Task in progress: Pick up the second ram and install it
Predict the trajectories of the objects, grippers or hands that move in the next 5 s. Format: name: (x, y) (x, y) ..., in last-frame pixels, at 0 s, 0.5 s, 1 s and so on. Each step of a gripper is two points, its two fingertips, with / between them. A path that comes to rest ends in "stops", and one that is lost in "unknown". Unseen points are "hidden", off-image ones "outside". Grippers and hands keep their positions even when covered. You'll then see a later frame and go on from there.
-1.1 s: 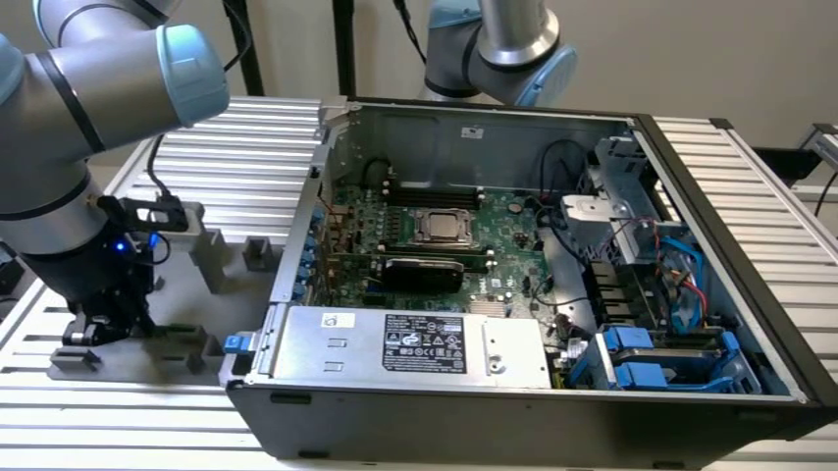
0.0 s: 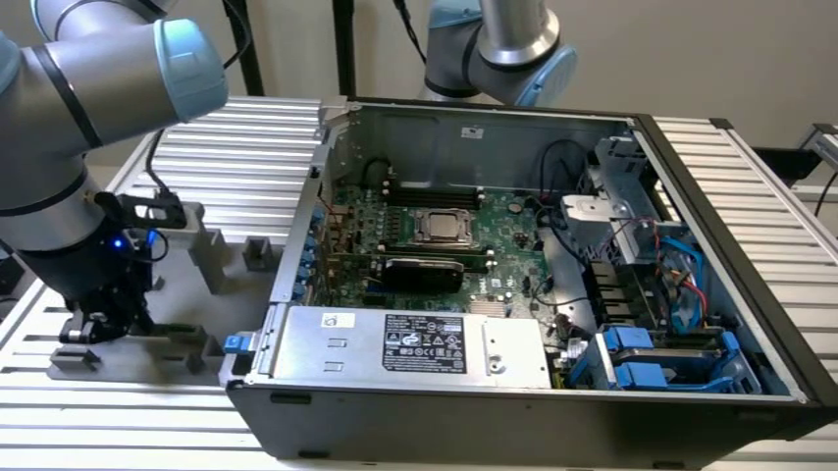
green RAM stick: (136, 331) (128, 320) (119, 309) (111, 298) (104, 287) (99, 274) (93, 261) (92, 246) (99, 230) (114, 220) (131, 211)
gripper: (144, 329)/(143, 332) (139, 323)/(138, 326) (131, 313)/(130, 316) (122, 301)/(120, 304) (112, 288)/(110, 291) (103, 275)/(101, 278) (98, 260)/(96, 263) (97, 244)/(95, 247) (107, 230)/(105, 233) (124, 221)/(122, 224) (144, 213)/(142, 216)

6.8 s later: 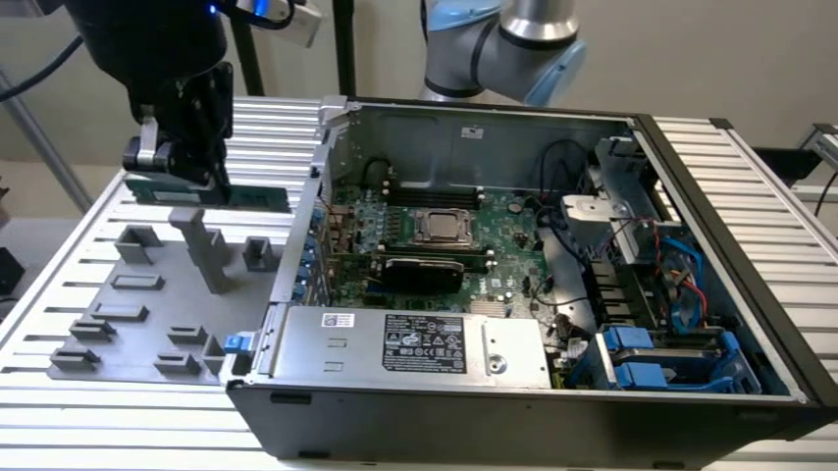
green RAM stick: (207, 195) (228, 192) (248, 189) (269, 186) (289, 182) (308, 177) (327, 172) (346, 167) (366, 163) (386, 158) (402, 156)
gripper: (221, 196)/(220, 199) (242, 194)/(241, 197) (263, 191)/(261, 194) (283, 189)/(282, 192) (302, 185)/(301, 188) (320, 180)/(320, 183) (339, 175)/(338, 177) (357, 169)/(356, 171) (377, 164)/(376, 166) (395, 160)/(395, 162) (412, 158)/(411, 161)

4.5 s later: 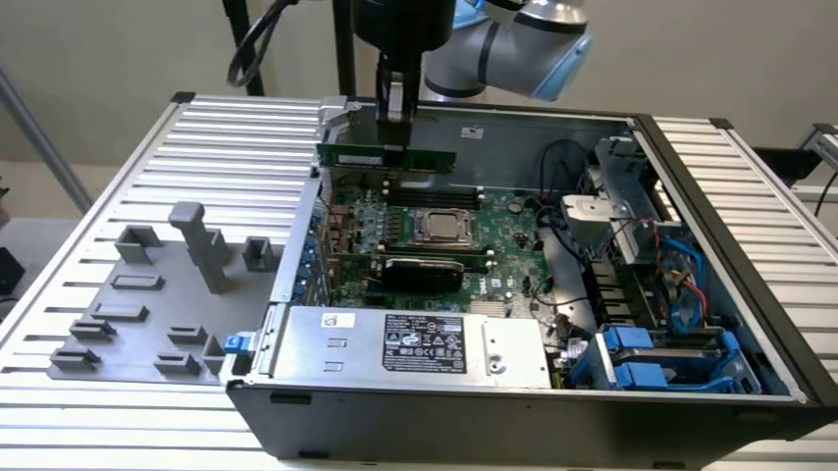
green RAM stick: (386, 158) (402, 156) (417, 156) (432, 158) (442, 161) (448, 164) (448, 164) (448, 164) (447, 167) (446, 174) (445, 180)
gripper: (395, 160)/(395, 162) (412, 158)/(411, 161) (426, 157)/(426, 159) (440, 159)/(441, 161) (453, 164)/(453, 166) (455, 165)/(455, 167) (455, 165)/(455, 167) (455, 165)/(455, 167) (454, 169)/(454, 171) (453, 175)/(453, 178) (452, 181)/(453, 184)

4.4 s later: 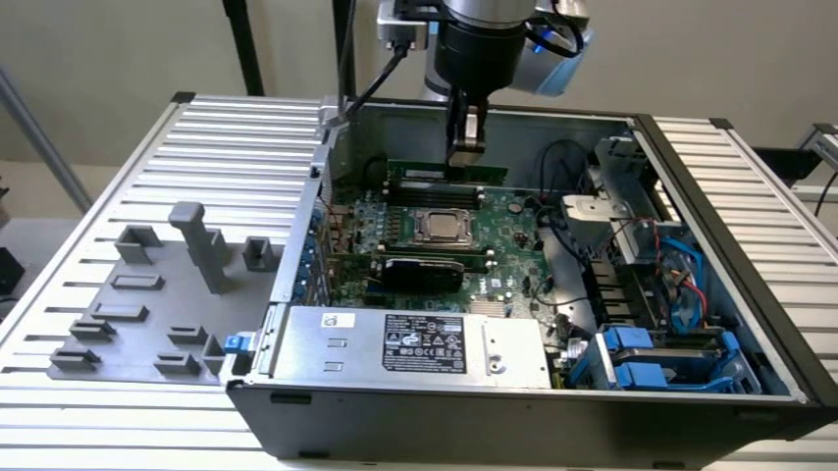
green RAM stick: (446, 173) (446, 178) (445, 184) (444, 190) (443, 196) (443, 202) (442, 207) (441, 213) (441, 218) (440, 224) (439, 229)
gripper: (453, 174)/(454, 176) (453, 180)/(453, 183) (452, 186)/(452, 189) (451, 192)/(451, 194) (450, 198)/(450, 200) (449, 203)/(449, 206) (449, 209)/(449, 211) (448, 214)/(448, 216) (447, 219)/(447, 221) (446, 224)/(446, 226) (445, 229)/(446, 231)

